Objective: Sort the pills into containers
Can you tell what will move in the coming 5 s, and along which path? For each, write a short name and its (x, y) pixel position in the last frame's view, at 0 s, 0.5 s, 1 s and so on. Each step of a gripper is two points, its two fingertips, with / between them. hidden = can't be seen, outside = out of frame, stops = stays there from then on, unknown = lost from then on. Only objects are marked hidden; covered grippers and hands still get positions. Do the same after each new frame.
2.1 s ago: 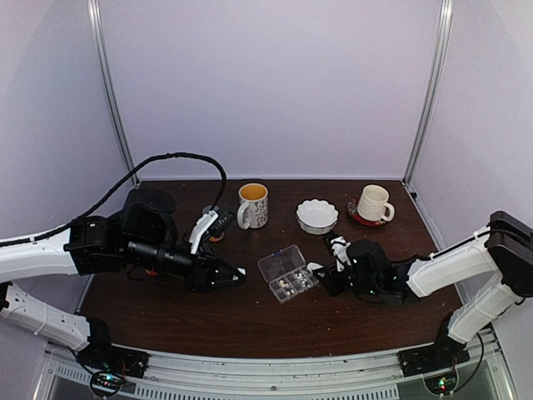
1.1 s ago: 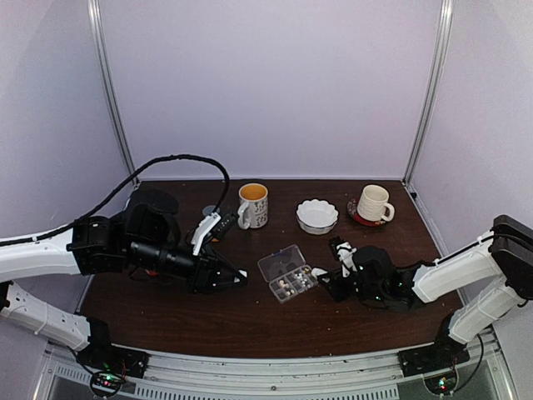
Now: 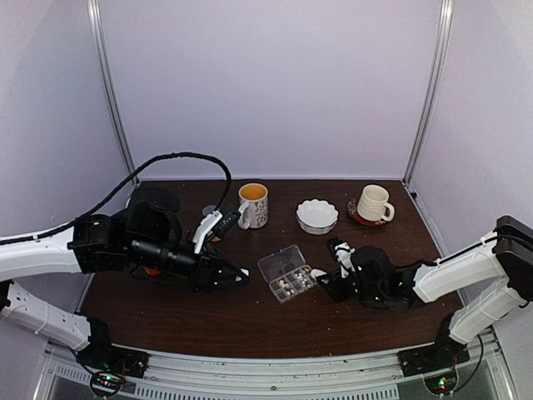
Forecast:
white pill bottle: (322, 275) (323, 275) (323, 274) (323, 274) (323, 274) (322, 274) (322, 275) (323, 275) (326, 268) (328, 262) (341, 240)
robot's right gripper: (319, 280)/(325, 278) (320, 279)/(326, 277) (320, 279)/(326, 277) (320, 279)/(326, 277) (319, 279)/(325, 276) (319, 280)/(325, 277) (318, 280)/(324, 277) (320, 281)/(326, 278) (321, 279)/(327, 276) (326, 273)/(331, 270) (340, 244)/(344, 240)

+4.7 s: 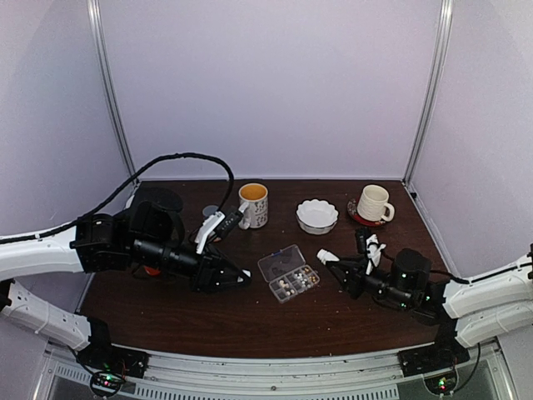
white pill bottle: (329, 259) (351, 224) (373, 190) (394, 155) (373, 176) (351, 198) (326, 216) (304, 214) (303, 214) (301, 215) (293, 220)
white bottle cap: (245, 275) (247, 272) (248, 269) (250, 266) (257, 241) (265, 217) (272, 196) (275, 201) (276, 208) (275, 210) (273, 212)
robot's left gripper: (245, 276)/(249, 281) (247, 273)/(251, 278) (250, 269)/(254, 273) (250, 267)/(254, 271) (251, 268)/(255, 272) (260, 230)/(264, 232) (276, 198)/(276, 196) (279, 207)/(278, 205) (280, 209)/(278, 206) (280, 214)/(279, 211) (278, 216)/(277, 214)
robot's right gripper: (328, 264)/(333, 261) (357, 221)/(361, 216) (372, 188)/(374, 181) (395, 162)/(394, 157) (395, 161)/(394, 155) (366, 202)/(365, 191) (327, 228)/(327, 215) (304, 225)/(306, 212) (302, 227)/(304, 214) (306, 226)/(308, 213) (294, 231)/(297, 218)

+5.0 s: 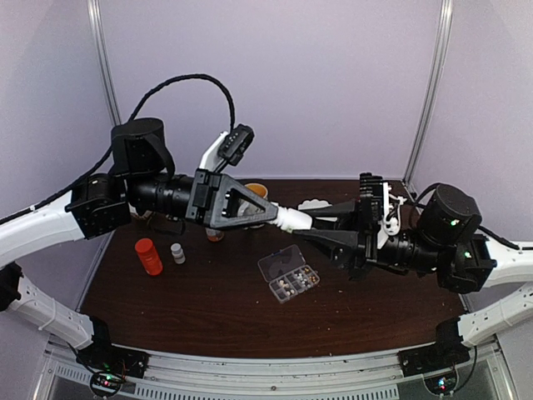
white pill bottle: (292, 220) (290, 231) (287, 232) (281, 227) (276, 240) (275, 248) (280, 249) (278, 251) (277, 254) (275, 250) (276, 243)
white bottle cap: (272, 212) (273, 225) (272, 227) (264, 220) (257, 232) (257, 243) (261, 244) (259, 247) (257, 251) (256, 246) (259, 239)
robot's left gripper: (278, 217)/(277, 215) (273, 232)/(274, 230) (275, 229)/(277, 227) (266, 216)/(265, 223) (264, 229)/(260, 245) (265, 240)/(260, 257) (271, 235)/(267, 253) (262, 237)/(257, 257) (268, 246)/(262, 264) (265, 234)/(260, 251) (269, 232)/(265, 249)
robot's right gripper: (294, 232)/(297, 219) (288, 245)/(292, 231) (289, 241)/(294, 228) (280, 233)/(282, 225) (280, 246)/(279, 241) (280, 253)/(278, 251) (287, 252)/(283, 247) (276, 254)/(274, 243) (280, 261)/(279, 251) (279, 247)/(276, 243) (283, 242)/(280, 240)

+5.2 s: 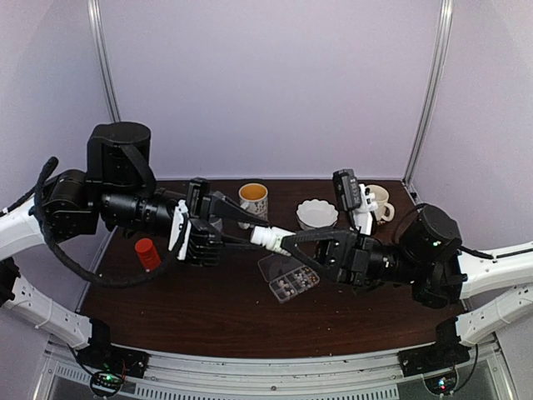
white pill bottle: (277, 240) (277, 242) (289, 235) (303, 224) (316, 225) (304, 232) (295, 237) (292, 237) (291, 234) stops
white bottle cap: (260, 236) (261, 237) (274, 230) (288, 217) (301, 220) (289, 229) (279, 235) (277, 235) (276, 233) stops
robot's left gripper: (271, 230)/(265, 251) (289, 234)/(278, 268) (271, 233)/(257, 294) (256, 208)/(262, 264) (251, 215)/(258, 244) (262, 224)/(268, 220) (271, 230)/(276, 221) (273, 231)/(276, 222) (272, 234)/(275, 229) (272, 235)/(274, 232) (271, 233)/(272, 233)
robot's right gripper: (283, 241)/(280, 239) (281, 243)/(278, 242) (302, 234)/(298, 232) (312, 228)/(308, 224) (323, 231)/(322, 223) (311, 237)/(311, 225) (298, 248)/(298, 236) (298, 244)/(299, 232) (295, 245)/(296, 233) stops

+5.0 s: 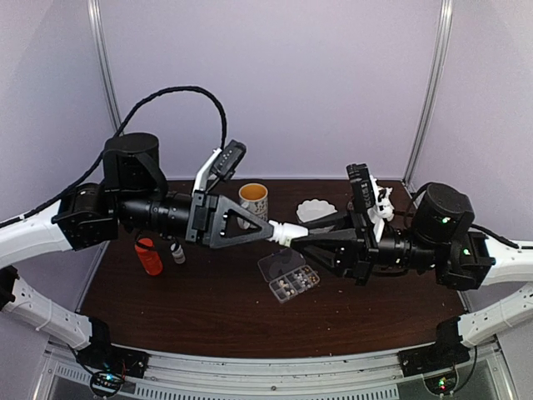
white pill bottle: (288, 234) (288, 225) (289, 222) (296, 218) (292, 227) (284, 240) (286, 238) (306, 221) (316, 226) (301, 237) (294, 239)
white bottle cap: (273, 231) (273, 220) (275, 217) (281, 213) (276, 222) (268, 235) (270, 234) (292, 217) (301, 223) (286, 236) (279, 237)
robot's left gripper: (271, 233)/(272, 232) (271, 220)/(273, 222) (272, 221)/(275, 220) (276, 219)/(277, 219) (280, 213)/(279, 218) (268, 229)/(264, 245) (257, 235)/(253, 248) (236, 205)/(233, 265) (236, 189)/(235, 234) (272, 225)/(268, 232) (278, 236)/(275, 236)
robot's right gripper: (293, 242)/(294, 232) (292, 233)/(293, 227) (290, 232)/(296, 221) (293, 232)/(298, 220) (298, 229)/(300, 219) (289, 246)/(288, 241) (279, 252)/(278, 249) (316, 223)/(317, 218) (322, 234)/(325, 223) (298, 249)/(301, 235) (295, 249)/(299, 234)

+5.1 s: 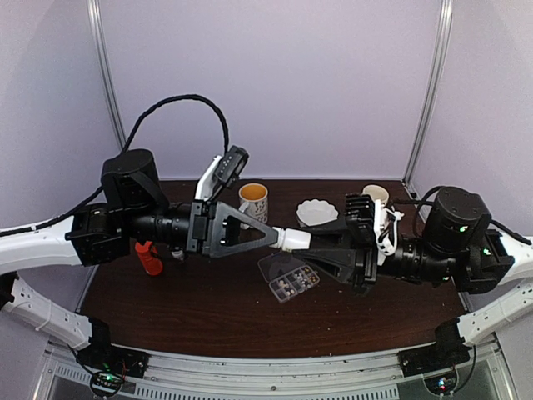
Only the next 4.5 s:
white pill bottle: (292, 239) (291, 242) (276, 248) (271, 248) (293, 233) (298, 232) (285, 241) (283, 239) (283, 238) (284, 233)
white bottle cap: (277, 238) (276, 239) (259, 245) (254, 245) (277, 230) (282, 230) (268, 239) (266, 236) (266, 235) (266, 228)
robot's left gripper: (279, 237)/(276, 237) (276, 239)/(275, 241) (257, 238)/(254, 253) (252, 234)/(250, 249) (231, 197)/(237, 265) (238, 197)/(241, 221) (265, 237)/(263, 238) (266, 240)/(264, 240) (267, 238)/(266, 239) (249, 232)/(249, 234)
robot's right gripper: (295, 249)/(299, 234) (294, 250)/(297, 236) (276, 256)/(277, 247) (276, 251)/(275, 249) (326, 215)/(324, 209) (299, 247)/(302, 234) (285, 250)/(289, 235) (284, 249)/(289, 234) (285, 248)/(289, 232) (286, 234)/(286, 224)

